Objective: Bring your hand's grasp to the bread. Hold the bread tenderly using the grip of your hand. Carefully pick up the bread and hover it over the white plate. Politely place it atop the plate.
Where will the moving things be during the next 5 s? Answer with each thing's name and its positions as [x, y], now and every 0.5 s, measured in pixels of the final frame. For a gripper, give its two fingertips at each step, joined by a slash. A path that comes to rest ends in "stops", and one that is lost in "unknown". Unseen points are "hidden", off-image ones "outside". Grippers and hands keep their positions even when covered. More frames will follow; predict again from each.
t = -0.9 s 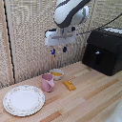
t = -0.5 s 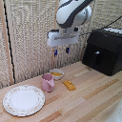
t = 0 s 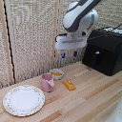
golden bread: [70, 85] [70, 85] [70, 85] [70, 85] [70, 85] [70, 84] [71, 81] [73, 67] [66, 60] [54, 60] [39, 68]
gripper: [76, 56]/[65, 57] [79, 66]/[69, 68] [80, 76]/[70, 78] [79, 82]/[70, 84] [78, 84]/[68, 86] [78, 85]/[69, 87] [76, 81]/[70, 83] [77, 67]/[70, 68] [70, 58]/[63, 59] [57, 58]/[50, 60] [43, 66]/[34, 68]

